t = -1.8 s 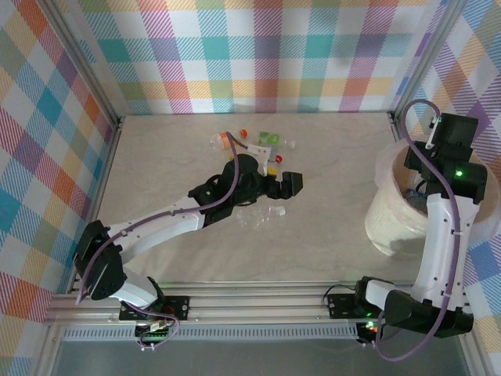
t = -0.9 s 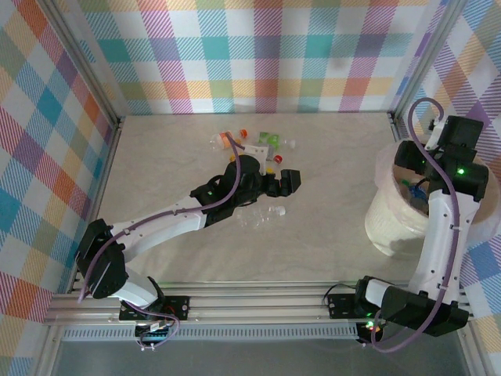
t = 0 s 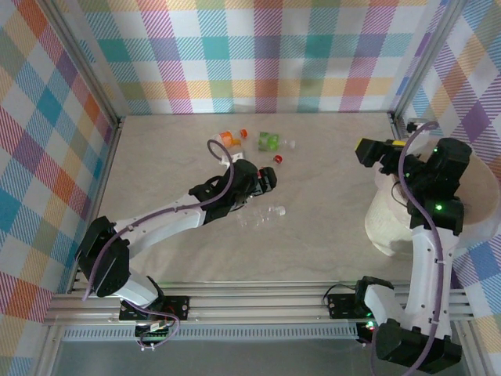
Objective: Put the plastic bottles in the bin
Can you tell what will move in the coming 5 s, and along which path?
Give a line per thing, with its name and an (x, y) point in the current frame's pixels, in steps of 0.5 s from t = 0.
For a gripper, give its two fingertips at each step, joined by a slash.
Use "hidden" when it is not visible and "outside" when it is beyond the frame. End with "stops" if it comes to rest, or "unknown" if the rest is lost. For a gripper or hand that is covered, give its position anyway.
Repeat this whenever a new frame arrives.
clear bottle with white cap: (260, 216) (260, 216) (260, 216) (260, 216) (261, 217) (265, 206) (274, 182) (288, 165) (327, 147) (375, 136) (428, 157)
robot's left gripper: (242, 182)/(268, 174) (221, 187)/(248, 178) (209, 194)/(236, 199) (203, 196)/(231, 200) (206, 195)/(232, 199) (209, 195)/(235, 200) (226, 189)/(249, 197) (246, 184)/(265, 192) (269, 175)/(286, 184) (286, 174)/(304, 181) (285, 172)/(305, 177)
robot's right gripper: (360, 139)/(385, 141) (287, 177)/(303, 160) (261, 219)/(268, 196) (255, 230)/(254, 204) (257, 229)/(255, 208) (256, 219)/(257, 202) (263, 189)/(273, 175) (276, 166)/(290, 158) (308, 137)/(326, 132) (362, 126)/(386, 124) (422, 144)/(449, 150)

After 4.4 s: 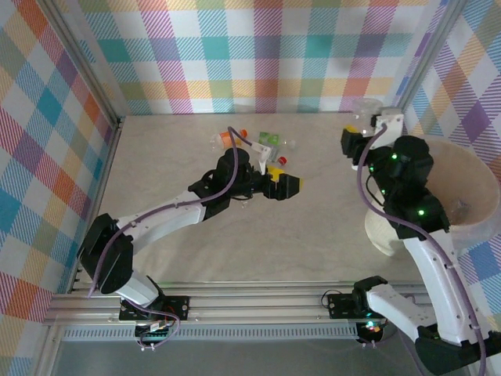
clear bottle with white cap: (362, 132) (423, 151) (437, 169) hidden hidden (432, 193) stops
cola bottle with red label: (262, 179) (262, 179) (262, 179) (262, 179) (262, 179) (263, 179) (265, 178) (269, 172) (273, 166) (278, 160) (285, 157)
robot's left gripper: (285, 174)/(302, 182) (287, 173)/(306, 179) (263, 173)/(289, 174) (241, 183)/(269, 182) (244, 182)/(271, 186) (249, 181)/(272, 189) (250, 190)/(271, 197) (256, 197)/(270, 202) (261, 195)/(273, 199) (271, 181)/(282, 186) (287, 178)/(294, 184)
robot's right gripper: (350, 126)/(372, 124) (410, 138)/(437, 142) (426, 164)/(456, 174) (416, 161)/(453, 174) (365, 142)/(393, 149) (317, 151)/(340, 151) (315, 155)/(337, 157) (316, 151)/(338, 157) (315, 151)/(336, 155) (293, 153)/(309, 157) (282, 150)/(293, 146)

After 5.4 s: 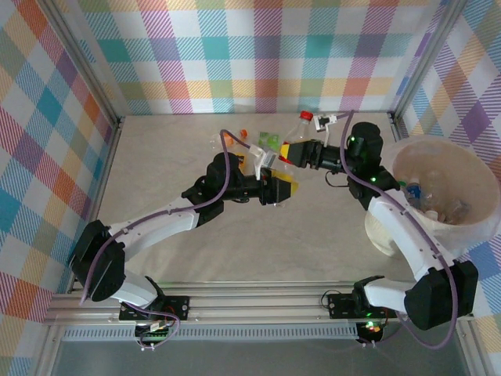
cola bottle with red label: (290, 157) (305, 150) (339, 139) (401, 132) (427, 137) (427, 154) (427, 171) (427, 183) stops
robot's left gripper: (292, 180)/(298, 186) (291, 175)/(303, 183) (284, 174)/(303, 180) (271, 176)/(294, 178) (270, 179)/(294, 179) (271, 179)/(295, 178) (267, 177)/(291, 175) (250, 177)/(275, 173) (222, 175)/(249, 170) (213, 172)/(240, 168) (226, 174)/(246, 172)
robot's right gripper: (280, 149)/(287, 146) (289, 145)/(298, 144) (327, 128)/(343, 127) (394, 112)/(419, 113) (426, 127)/(450, 128) (425, 159)/(452, 163) (408, 163)/(447, 171) (392, 151)/(429, 160) (338, 140)/(368, 142) (294, 149)/(318, 151) (288, 154)/(310, 158)

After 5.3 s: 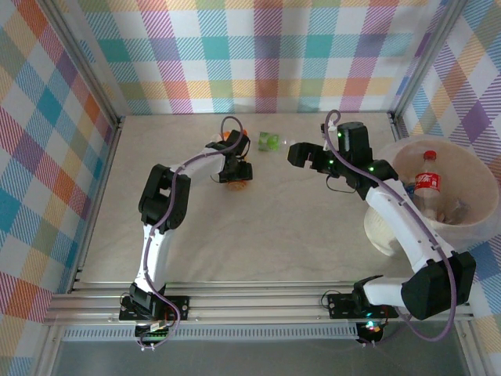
orange juice bottle with yellow cap: (238, 167) (246, 163) (254, 160) (264, 159) (276, 160) (287, 157) (297, 150) (334, 132) (419, 131) (423, 161) (417, 173)
robot's left gripper: (229, 178)/(245, 176) (231, 184)/(243, 183) (248, 177)/(260, 176) (266, 174)/(274, 176) (279, 176)/(284, 180) (281, 177)/(286, 181) (272, 172)/(286, 178) (247, 164)/(269, 168) (243, 171)/(267, 172) (247, 169)/(271, 170) (248, 170)/(272, 170)
robot's right gripper: (290, 153)/(313, 158) (293, 151)/(316, 156) (295, 151)/(316, 156) (285, 152)/(300, 153) (273, 153)/(286, 151) (268, 153)/(276, 151) (276, 147)/(287, 146) (325, 123)/(343, 120) (415, 125)/(438, 125) (428, 159)/(448, 161) (409, 162)/(441, 167)

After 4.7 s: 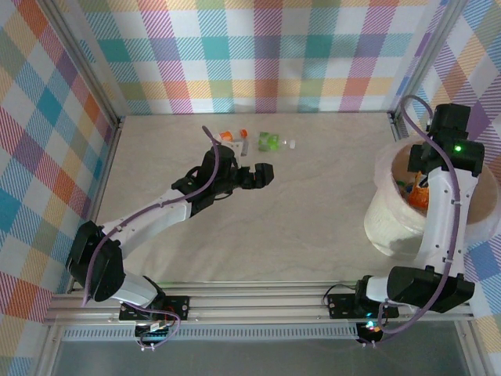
cola bottle with red label: hidden (427, 186) (429, 188) (436, 190) stops
orange juice bottle with yellow cap: (424, 173) (412, 172) (413, 175) stops
robot's left gripper: (247, 170)/(271, 170) (249, 171)/(272, 171) (249, 171)/(273, 171) (249, 172)/(273, 172) (239, 171)/(265, 170) (223, 171)/(250, 165) (201, 185)/(228, 174) (190, 192)/(217, 180) (194, 191)/(221, 182) (194, 191)/(221, 183) (200, 189)/(227, 181)
robot's right gripper: (422, 163)/(446, 165) (405, 161)/(439, 167) (416, 158)/(431, 162) (414, 168)/(430, 172) (400, 144)/(421, 150) (328, 128)/(346, 127) (289, 136)/(309, 126) (272, 142)/(286, 125) (266, 142)/(275, 122) (265, 154)/(270, 138) (271, 150)/(276, 138)

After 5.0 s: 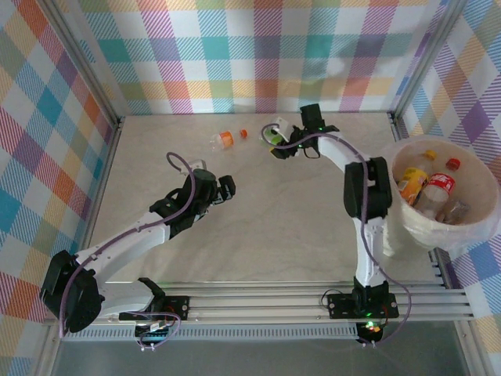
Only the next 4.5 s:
bottle with green label: (279, 139) (315, 121) (378, 128) (455, 147) (481, 172) hidden hidden hidden (453, 214) (453, 214)
robot's left gripper: (200, 189)/(227, 181) (237, 180)/(259, 178) (280, 169)/(296, 176) (282, 169)/(298, 176) (283, 172)/(300, 177) (284, 174)/(301, 178) (283, 176)/(301, 180) (277, 175)/(298, 177) (244, 158)/(270, 154) (216, 136)/(241, 132)
robot's right gripper: (271, 150)/(276, 138) (301, 128)/(315, 118) (356, 132)/(377, 128) (456, 145)/(481, 152) (480, 169)/outside (462, 162)/(498, 179) (438, 170)/(471, 192) (435, 164)/(465, 187) (385, 134)/(415, 147) (318, 139)/(339, 140)

